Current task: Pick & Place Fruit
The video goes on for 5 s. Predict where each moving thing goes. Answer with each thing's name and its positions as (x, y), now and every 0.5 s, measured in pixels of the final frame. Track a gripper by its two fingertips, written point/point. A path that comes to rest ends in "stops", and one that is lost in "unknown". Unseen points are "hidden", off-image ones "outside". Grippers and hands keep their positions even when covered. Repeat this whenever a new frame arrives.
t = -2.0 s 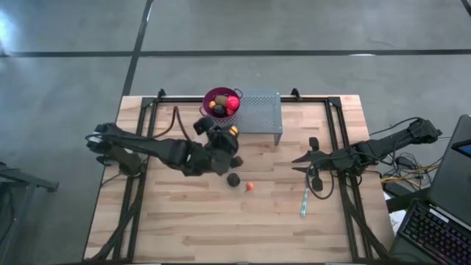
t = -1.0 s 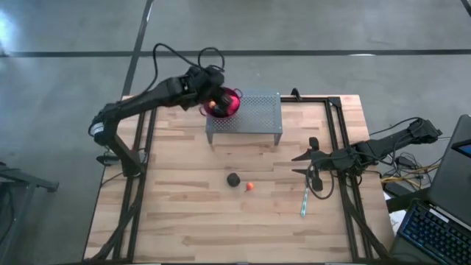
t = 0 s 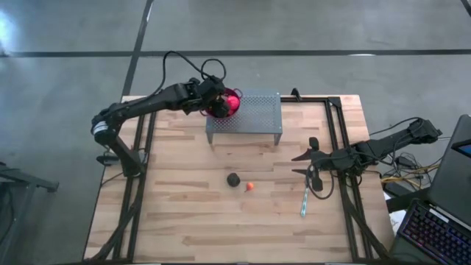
robot's left gripper: (212, 93)/(220, 99) (212, 92)/(220, 99) (214, 91)/(223, 98) (219, 108)/(228, 117) (213, 141)/(222, 150) (211, 150)/(218, 158) (215, 155)/(220, 163) stops
robot's right gripper: (292, 170)/(292, 161) (292, 169)/(292, 162) (292, 167)/(292, 163) (292, 166)/(292, 164) (290, 166)/(290, 162) (281, 163)/(281, 157) (257, 182)/(258, 173) (251, 191)/(253, 178) (250, 191)/(253, 178) stops

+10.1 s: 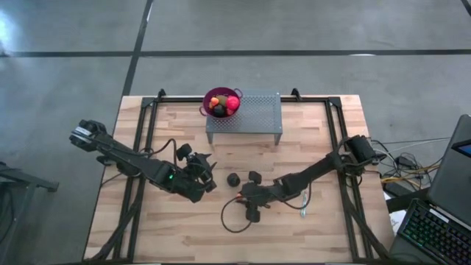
small orange-red fruit: (240, 197) (224, 211) (222, 211) stops
robot's left gripper: (211, 154)/(216, 161) (211, 153)/(216, 160) (210, 153)/(216, 160) (210, 153)/(216, 160) (210, 153)/(215, 160) (210, 153)/(215, 160) (211, 160)/(216, 167) (208, 175)/(211, 183) (218, 185)/(219, 195) (214, 198)/(212, 212) (215, 202)/(213, 216)
robot's right gripper: (237, 201)/(237, 195) (221, 212)/(221, 205) (219, 214)/(219, 206) (226, 212)/(225, 201) (244, 196)/(244, 189) (269, 175)/(269, 175) (287, 164)/(287, 163) (288, 163)/(288, 160) stops

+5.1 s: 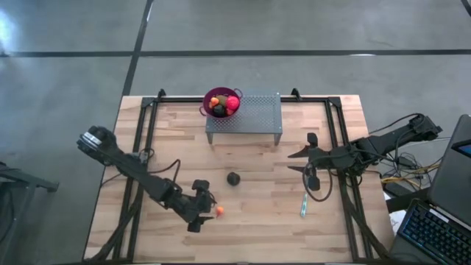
small orange-red fruit: (219, 211) (219, 211) (219, 211) (219, 211) (219, 211) (220, 210) (224, 205) (230, 169) (236, 132) (228, 113) (220, 94)
robot's left gripper: (216, 203)/(214, 217) (220, 207)/(218, 221) (222, 208)/(221, 221) (222, 207)/(221, 217) (221, 208)/(220, 216) (221, 209)/(221, 216) (229, 201)/(228, 209) (231, 165)/(235, 171) (234, 124)/(239, 130) (218, 85)/(225, 91) (219, 90)/(225, 95)

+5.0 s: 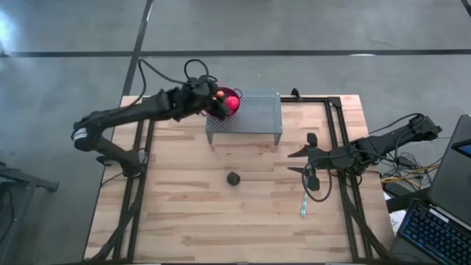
small orange-red fruit: (220, 94) (220, 102) (222, 105) (222, 105) (222, 105) (223, 105) (223, 105) (223, 105) hidden hidden (223, 105)
robot's left gripper: (219, 90)/(225, 95) (219, 100)/(225, 104) (220, 102)/(226, 107) (220, 102)/(226, 107) (219, 102)/(226, 108) (219, 102)/(226, 108) (219, 96)/(227, 103) (223, 97)/(231, 104) (230, 114)/(237, 126) (231, 135)/(238, 153) (226, 152)/(232, 171)

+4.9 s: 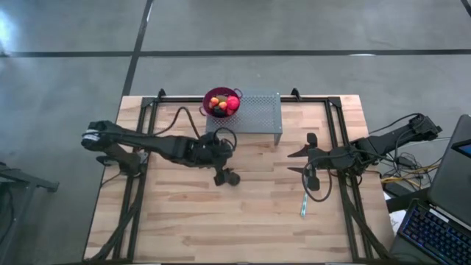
small orange-red fruit: (223, 105) (223, 105) (223, 105) (223, 105) (223, 105) (223, 105) (226, 110) (228, 113) stops
robot's left gripper: (226, 150)/(233, 168) (227, 163)/(229, 182) (227, 168)/(229, 186) (226, 168)/(228, 186) (232, 170)/(234, 188) (236, 172)/(237, 189) stops

